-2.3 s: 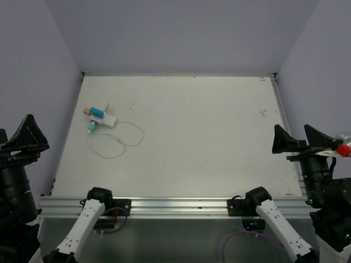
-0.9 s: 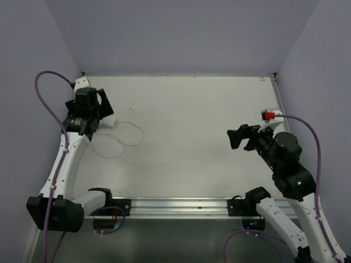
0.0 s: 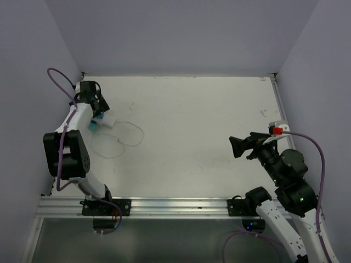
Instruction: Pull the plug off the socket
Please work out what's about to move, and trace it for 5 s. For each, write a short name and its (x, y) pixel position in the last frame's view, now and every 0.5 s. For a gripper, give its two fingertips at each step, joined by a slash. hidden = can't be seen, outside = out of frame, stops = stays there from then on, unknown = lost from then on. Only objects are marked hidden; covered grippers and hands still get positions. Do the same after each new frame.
white socket cube: (97, 117) (99, 117) (113, 118) (140, 125) (162, 134) (164, 133) (166, 133) (166, 133) (167, 133) (170, 133) (177, 133)
white rectangular charger plug: (109, 121) (111, 120) (124, 122) (151, 129) (171, 139) (172, 140) (173, 141) (173, 141) (174, 141) (177, 141) (186, 140)
white adapter plug: hidden hidden (121, 108) (149, 115) (173, 124) (174, 125) (176, 126) (177, 126) (177, 126) (179, 125) (186, 124)
blue plug: (98, 113) (100, 113) (112, 114) (140, 121) (163, 129) (165, 128) (167, 128) (167, 128) (168, 128) (170, 128) (176, 128)
teal plug: (92, 126) (94, 126) (107, 126) (134, 131) (152, 137) hidden hidden (157, 138) hidden hidden hidden
thin white cable: (116, 140) (117, 140) (121, 141) (130, 146) (145, 151) (146, 151) (148, 151) (148, 151) (148, 151) (150, 150) (156, 149)
robot's left gripper: (86, 119)/(102, 111) (90, 117)/(106, 110) (102, 117)/(115, 111) (136, 123)/(149, 118) (156, 130)/(173, 127) (155, 121)/(174, 123) (146, 123)/(163, 132) (147, 129)/(163, 138) (152, 129)/(167, 140) (163, 126)/(174, 136) (173, 129)/(184, 136)
robot's right gripper: (230, 136)/(250, 132) (230, 136)/(250, 132) (230, 136)/(250, 131) (230, 136)/(250, 131) (230, 136)/(250, 131) (231, 137)/(251, 133) (227, 137)/(247, 132) (223, 136)/(242, 130) stops

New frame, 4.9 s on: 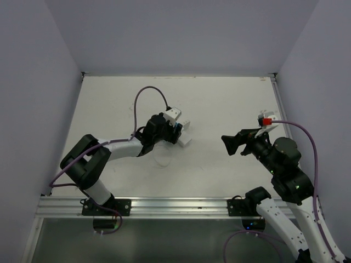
white socket cube: (177, 132) (180, 135) (180, 135) (178, 137) (175, 138) (174, 138) (174, 138) (173, 137) stops
white adapter plug: (185, 124) (188, 125) (188, 125) (186, 128) (182, 128) (182, 128) (182, 128) (181, 127) (180, 127) stops
blue plug: (175, 127) (179, 130) (179, 130) (177, 133) (173, 132) (172, 132) (172, 131) (171, 131) (170, 131) (168, 131) (167, 132)
robot's left gripper: (170, 127)/(181, 134) (172, 131)/(184, 139) (172, 132)/(183, 140) (171, 134)/(181, 142) (168, 136)/(179, 141) (168, 136)/(179, 140) (168, 136)/(180, 139) (167, 135)/(179, 138) (165, 133)/(180, 136) (163, 133)/(179, 137) (159, 141)/(175, 143)
robot's right gripper: (223, 136)/(241, 129) (223, 136)/(242, 129) (223, 136)/(241, 129) (212, 136)/(229, 132) (198, 146)/(210, 151) (192, 139)/(201, 146) (186, 139)/(192, 145) (185, 137)/(187, 141) stops

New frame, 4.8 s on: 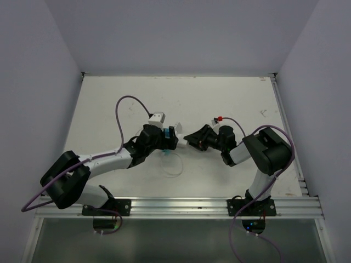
white rectangular charger plug: (183, 142) (183, 141) (183, 141) (183, 140) (184, 139) (187, 140) (189, 140) (191, 140) (197, 140) (207, 138) (212, 136)
white adapter plug: (178, 128) (178, 129) (178, 129) (178, 128) (179, 128) (182, 128) (184, 129) (185, 129) (174, 125) (165, 123) (168, 125)
blue plug: (167, 132) (167, 132) (167, 132) (168, 131) (169, 131) (171, 132) (173, 133) (175, 134) (167, 133) hidden hidden
teal plug: (166, 150) (167, 151) hidden hidden hidden hidden hidden (176, 152) hidden hidden hidden
robot's left gripper: (161, 137)/(178, 139) (160, 141)/(174, 142) (163, 139)/(177, 140) (165, 140)/(175, 140) (165, 140)/(175, 139) (169, 141)/(179, 140) (170, 140)/(181, 140) (170, 141)/(181, 141) (163, 140)/(174, 139) (154, 139)/(165, 138) (156, 139)/(167, 141)
robot's right gripper: (184, 137)/(186, 141) (184, 137)/(186, 141) (184, 137)/(186, 141) (184, 137)/(186, 140) (186, 137)/(188, 140) (193, 138)/(195, 141) (194, 138)/(197, 141) (194, 138)/(197, 141) (200, 138)/(203, 141) (210, 135)/(213, 139) (214, 133)/(217, 136)

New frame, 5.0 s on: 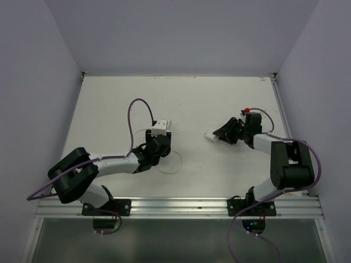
white socket cube: hidden (171, 142) (176, 148) (177, 150) (176, 151) (176, 150) (174, 149) (173, 149) (173, 149) hidden hidden
white adapter plug: (168, 125) (180, 130) (187, 138) (188, 141) (188, 142) (188, 142) (186, 141) (186, 142) (187, 142) (187, 142) (183, 143)
thin white cable: (159, 151) (159, 152) (159, 155) (159, 156) (158, 156) (158, 156) (157, 156) (157, 157) (157, 157) (156, 156) (145, 149)
robot's left gripper: (156, 139)/(167, 141) (164, 141)/(175, 145) (170, 145)/(179, 152) (170, 147)/(179, 153) (170, 147)/(179, 154) (169, 147)/(178, 154) (164, 138)/(179, 148) (162, 142)/(179, 147) (167, 152)/(182, 152) (171, 153)/(186, 154) (160, 140)/(176, 142)
robot's right gripper: (214, 133)/(217, 136) (218, 132)/(227, 140) (213, 130)/(223, 134) (200, 139)/(211, 140) (192, 144)/(202, 141) (192, 143)/(202, 141) (194, 144)/(204, 142) (194, 144)/(204, 141) (195, 146)/(205, 143) stops

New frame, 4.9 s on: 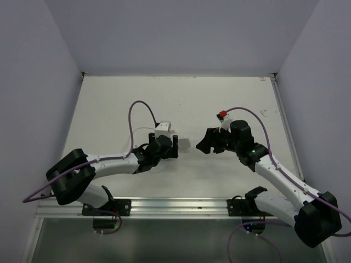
white socket cube: hidden hidden hidden hidden hidden (165, 145) (166, 145) (167, 145) (168, 144) (165, 143) (159, 141)
white adapter plug: (184, 144) (182, 140) (182, 139) (180, 142) (179, 146) (178, 149) (178, 150) (179, 150) (181, 150) (184, 150) (192, 150)
pink plug: (172, 133) hidden hidden hidden (169, 134) (171, 137) (172, 138) (173, 139) (175, 138) (171, 137) (164, 134)
thin white cable: (146, 150) (143, 147) (143, 147) (142, 146) (141, 146) (140, 145) (139, 145) (139, 145) (140, 145) (139, 145) (137, 144)
robot's left gripper: (162, 145)/(177, 147) (159, 137)/(175, 138) (162, 140)/(177, 138) (163, 142)/(175, 140) (161, 143)/(173, 143) (160, 147)/(171, 150) (161, 147)/(172, 151) (161, 147)/(171, 150) (162, 147)/(173, 151) (161, 146)/(171, 150) (153, 144)/(165, 147)
robot's right gripper: (197, 146)/(207, 144) (197, 146)/(207, 144) (197, 146)/(207, 144) (197, 148)/(207, 146) (194, 147)/(204, 145) (185, 151)/(194, 146) (179, 153)/(186, 148) (178, 151)/(180, 149) (181, 151)/(183, 150) (184, 152)/(186, 150) (191, 152)/(193, 151)

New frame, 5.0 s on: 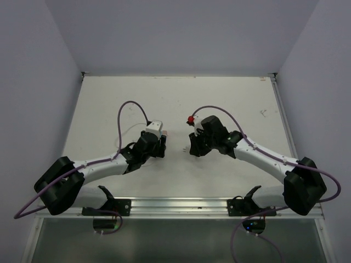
white socket cube: (159, 141) (162, 144) (165, 147) (167, 148) (166, 148) (162, 146) (153, 143) (148, 142) hidden hidden hidden
white adapter plug: (192, 150) (218, 143) (227, 142) stops
blue plug: hidden (157, 136) (162, 138) (163, 139) (163, 138) (159, 136) (150, 132) (146, 130) (147, 129) (143, 129) hidden
pink plug: (164, 134) (166, 137) (171, 141) (173, 143) (172, 142) (169, 142) (162, 140) (157, 140) hidden hidden (159, 142)
thin white cable: (137, 144) (136, 144) (135, 144) (135, 144) (135, 143) (134, 141) (133, 130) (134, 126) stops
robot's left gripper: (153, 144)/(165, 147) (154, 147)/(165, 150) (158, 149)/(168, 155) (160, 150)/(169, 156) (158, 149)/(168, 155) (150, 145)/(165, 151) (134, 147)/(152, 148) (128, 149)/(146, 146) (136, 145)/(154, 143) (136, 144)/(152, 141) (137, 143)/(149, 142)
robot's right gripper: (191, 152)/(193, 150) (220, 138)/(222, 138) (229, 139)/(231, 141) (229, 136)/(238, 143) (224, 132)/(234, 138) (218, 134)/(228, 139) (216, 136)/(226, 140) (215, 137)/(225, 141) (214, 137)/(224, 141) stops

